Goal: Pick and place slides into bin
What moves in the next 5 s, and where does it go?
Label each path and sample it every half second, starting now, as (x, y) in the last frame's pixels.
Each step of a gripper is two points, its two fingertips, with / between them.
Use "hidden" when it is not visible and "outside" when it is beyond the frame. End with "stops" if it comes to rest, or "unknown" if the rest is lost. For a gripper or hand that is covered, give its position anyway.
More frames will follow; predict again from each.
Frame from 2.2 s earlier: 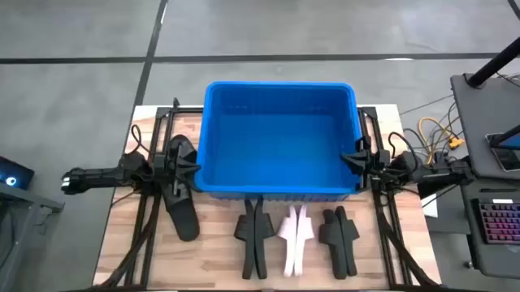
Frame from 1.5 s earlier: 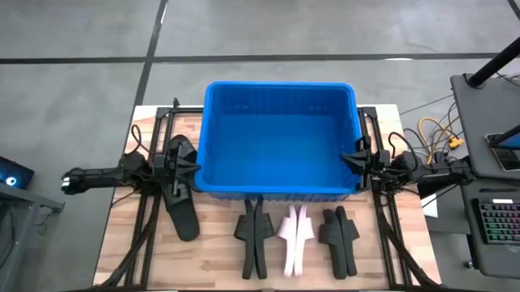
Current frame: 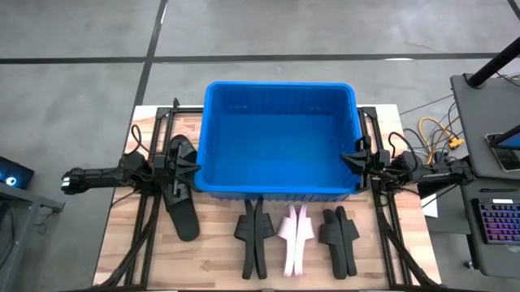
robot's left gripper: (207, 170)/(207, 170) (207, 170)/(207, 170) (207, 165)/(207, 165) (206, 165)/(206, 165) (183, 143)/(183, 144) (180, 131)/(175, 143) (204, 127)/(208, 138) (188, 143)/(194, 153) (176, 151)/(182, 161) (175, 159)/(181, 168) (178, 154)/(185, 162)
robot's right gripper: (341, 156)/(341, 156) (341, 156)/(341, 156) (341, 156)/(341, 156) (344, 154)/(344, 154) (359, 137)/(359, 137) (359, 132)/(358, 127) (351, 131)/(351, 125) (349, 133)/(349, 128) stops

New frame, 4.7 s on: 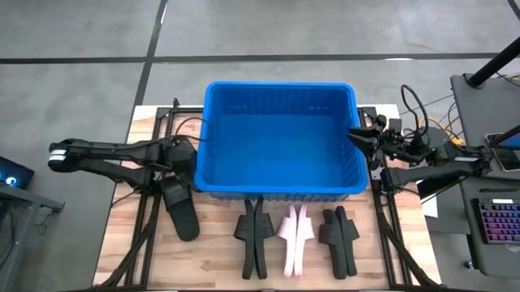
robot's left gripper: (176, 159)/(184, 167) (181, 151)/(188, 159) (183, 152)/(192, 158) (182, 155)/(190, 161) (182, 156)/(188, 160) (185, 158)/(190, 164) (185, 157)/(193, 165) (183, 149)/(191, 156) (183, 147)/(191, 154) (182, 147)/(186, 150) (183, 144)/(183, 144)

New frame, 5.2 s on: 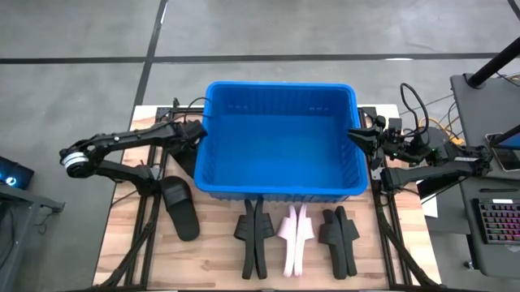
black slide sandal: (186, 152) (180, 147) (174, 140) (188, 129) (216, 116) (235, 119) (236, 125) (233, 131) (231, 134) stops
robot's left gripper: (183, 141)/(183, 141) (177, 137)/(177, 137) (168, 129)/(168, 129) (173, 105)/(173, 105) (211, 92)/(211, 92) (236, 98)/(236, 98) (244, 106)/(244, 106) (237, 117)/(237, 117) (236, 120)/(236, 120) (234, 123)/(234, 123) (233, 120)/(234, 125)

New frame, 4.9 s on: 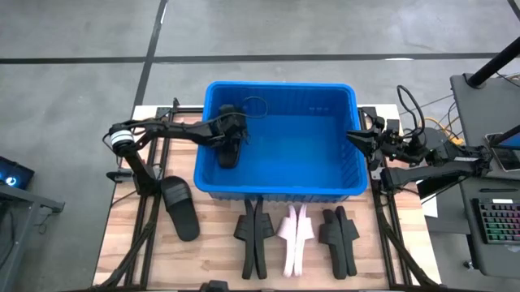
robot's left gripper: (233, 122)/(234, 124) (230, 118)/(231, 132) (230, 119)/(231, 134) (236, 114)/(239, 131) (224, 139)/(232, 155) (197, 178)/(206, 192) (183, 194)/(194, 210) (178, 199)/(186, 216) (166, 193)/(176, 207) (162, 192)/(172, 206) (163, 191)/(172, 202)

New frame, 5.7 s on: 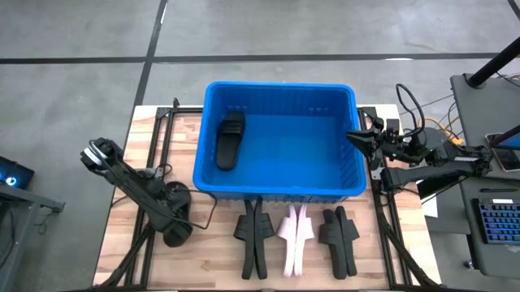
black slide sandal: (176, 214) (180, 234) (199, 247) (227, 237) (243, 201) (246, 159) (240, 141) (232, 138) (225, 136) stops
robot's left gripper: (167, 199)/(167, 199) (172, 217)/(172, 217) (212, 235)/(212, 235) (238, 220)/(238, 220) (250, 176)/(250, 176) (246, 135)/(246, 135) (239, 120)/(239, 120) (230, 117)/(230, 117) (220, 117)/(220, 117) (218, 118)/(220, 123) (215, 112)/(219, 127)

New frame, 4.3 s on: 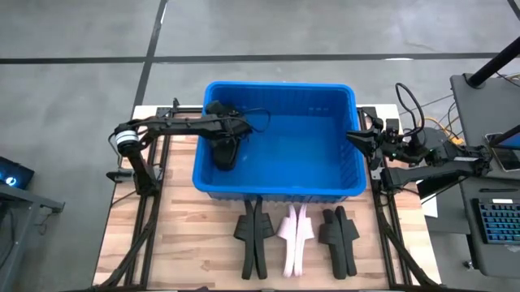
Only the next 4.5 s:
robot's left gripper: (218, 117)/(218, 119) (217, 114)/(220, 126) (214, 112)/(216, 132) (217, 108)/(220, 129) (250, 116)/(259, 131) (264, 144)/(266, 153) (258, 167)/(258, 170) (236, 222)/(235, 223) (247, 232)/(244, 239) (225, 224)/(222, 238)
robot's right gripper: (345, 136)/(346, 134) (345, 136)/(346, 134) (344, 138)/(345, 135) (344, 138)/(344, 136) (340, 137)/(341, 135) (326, 144)/(327, 141) (321, 150)/(319, 147) (318, 160)/(316, 157) (310, 165)/(308, 162) (306, 165)/(305, 162)

